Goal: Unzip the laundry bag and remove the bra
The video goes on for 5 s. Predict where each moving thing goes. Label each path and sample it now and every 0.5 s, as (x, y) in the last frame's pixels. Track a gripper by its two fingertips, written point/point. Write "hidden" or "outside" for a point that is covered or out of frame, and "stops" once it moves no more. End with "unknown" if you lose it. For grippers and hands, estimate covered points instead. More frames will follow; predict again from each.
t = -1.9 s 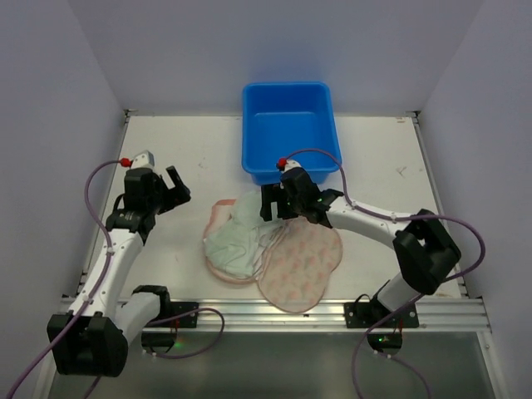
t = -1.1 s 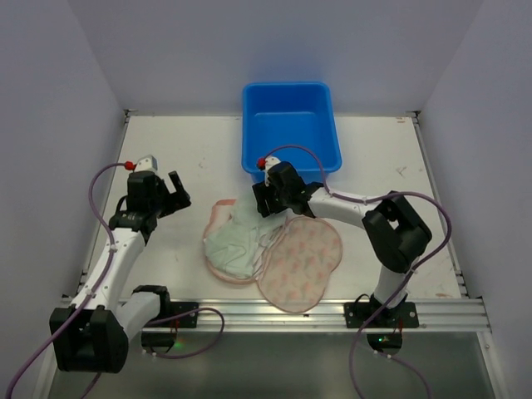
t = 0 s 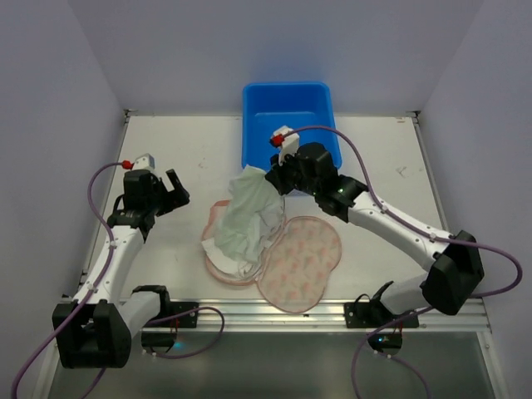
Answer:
pale green bra: (248, 214) (276, 121) (283, 125) (283, 128) (285, 127) stops
white bra: (244, 236) (244, 236) (244, 236) (244, 236) (244, 236) (244, 236) (244, 236) (244, 236) (240, 242) (234, 249) (235, 249)
pink floral laundry bag: (273, 252) (273, 252) (273, 252) (273, 252) (273, 252) (273, 252) (273, 252) (273, 252) (269, 256) (264, 261) (265, 261)
robot's right gripper: (267, 175)/(267, 175) (295, 86)/(295, 85) (296, 89)/(296, 89) (288, 100)/(288, 100) (289, 105)/(312, 92) (258, 147)/(280, 129) (243, 225)/(261, 213) (257, 207)/(273, 198) (253, 221)/(268, 211) (250, 212)/(262, 203) (250, 227)/(261, 218)

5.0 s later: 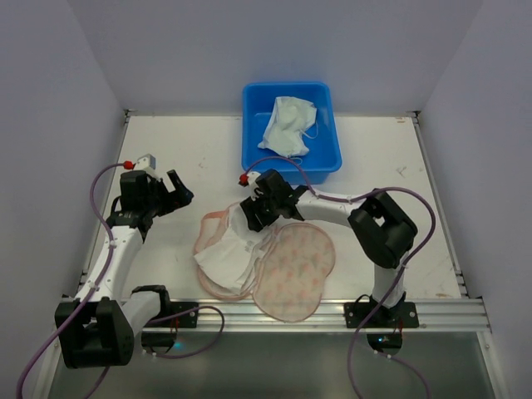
white bra: (235, 249) (236, 248) (236, 248) (236, 248) (249, 211) (272, 150) (296, 93) (286, 125) (278, 137) stops
robot's left gripper: (167, 204)/(191, 194) (168, 204)/(192, 194) (168, 204)/(192, 194) (168, 204)/(192, 194) (168, 204)/(192, 194) (168, 204)/(192, 194) (168, 204)/(192, 195) (168, 205)/(192, 195) (169, 206)/(193, 197) (177, 210)/(200, 201) (206, 233)/(227, 228)
robot's right gripper: (250, 227)/(261, 218) (249, 226)/(263, 213) (249, 226)/(264, 211) (251, 224)/(264, 211) (259, 215)/(259, 214) (277, 133)/(277, 133) (323, 27)/(324, 27) (302, 91)/(302, 90) (286, 92)/(291, 87) (296, 98)/(325, 88) (305, 221)/(328, 222)

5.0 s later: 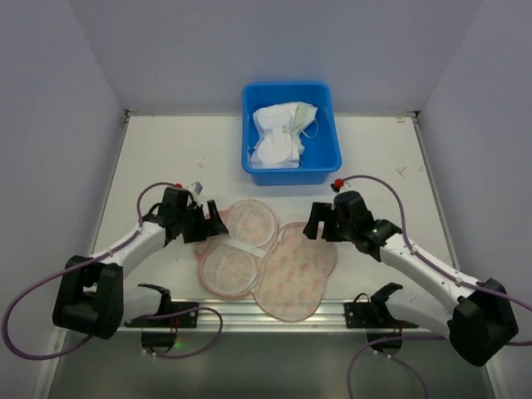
pink floral laundry bag: (267, 260) (269, 254) (277, 249) (279, 249) (282, 248) (290, 246) (292, 246) (288, 247) stops
robot's left gripper: (207, 237)/(227, 231) (220, 245)/(233, 240) (227, 251)/(240, 245) (229, 251)/(241, 245) (227, 249)/(239, 243) (257, 250)/(268, 248) (271, 250)/(283, 248) (255, 256)/(274, 252) (233, 254)/(254, 248) (214, 218)/(237, 208) (157, 165)/(184, 153)
robot's right gripper: (304, 229)/(327, 230) (295, 243)/(316, 248) (303, 215)/(326, 221) (324, 232)/(347, 240) (330, 236)/(330, 236) (330, 213)/(330, 213) (290, 220)/(290, 220) (271, 226)/(271, 226) (259, 226)/(268, 229) (287, 182)/(314, 182) (397, 149)/(434, 160)

